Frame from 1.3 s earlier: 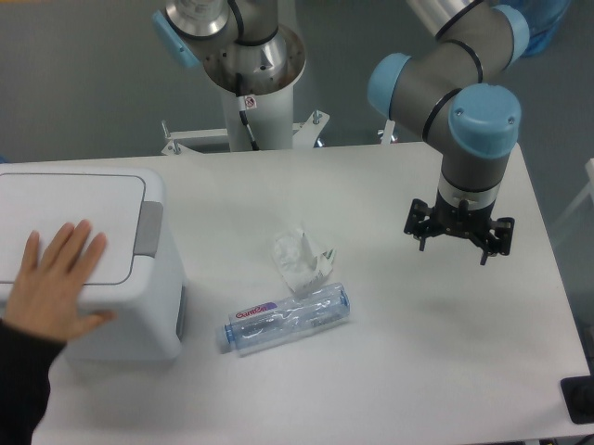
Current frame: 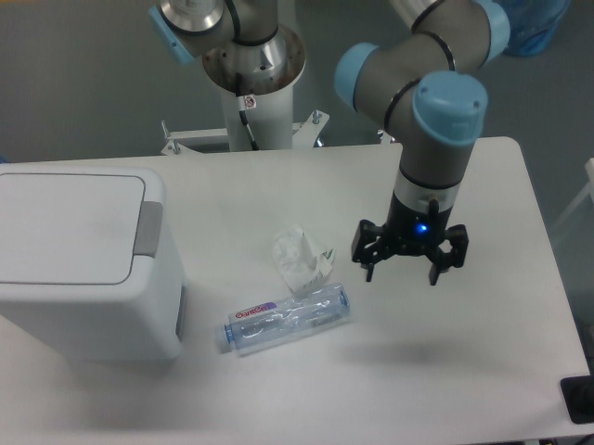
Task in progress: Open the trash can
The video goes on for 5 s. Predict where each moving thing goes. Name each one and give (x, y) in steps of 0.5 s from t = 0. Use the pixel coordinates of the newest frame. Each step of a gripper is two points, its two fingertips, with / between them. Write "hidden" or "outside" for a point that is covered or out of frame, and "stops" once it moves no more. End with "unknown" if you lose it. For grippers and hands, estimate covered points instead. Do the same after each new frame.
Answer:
white trash can lid: (67, 228) (67, 228) (67, 228) (67, 228) (67, 228) (52, 217) (19, 191) (7, 194) (2, 205) stops
gripper: (430, 280)/(370, 277) (366, 272)/(300, 261) (289, 239)/(220, 224) (248, 234)/(175, 219) (219, 241)/(149, 229) (216, 244)/(146, 232) (225, 244)/(156, 234) (223, 246)/(154, 235) (228, 245)/(158, 234) (325, 236)/(258, 230) (441, 248)/(377, 240)

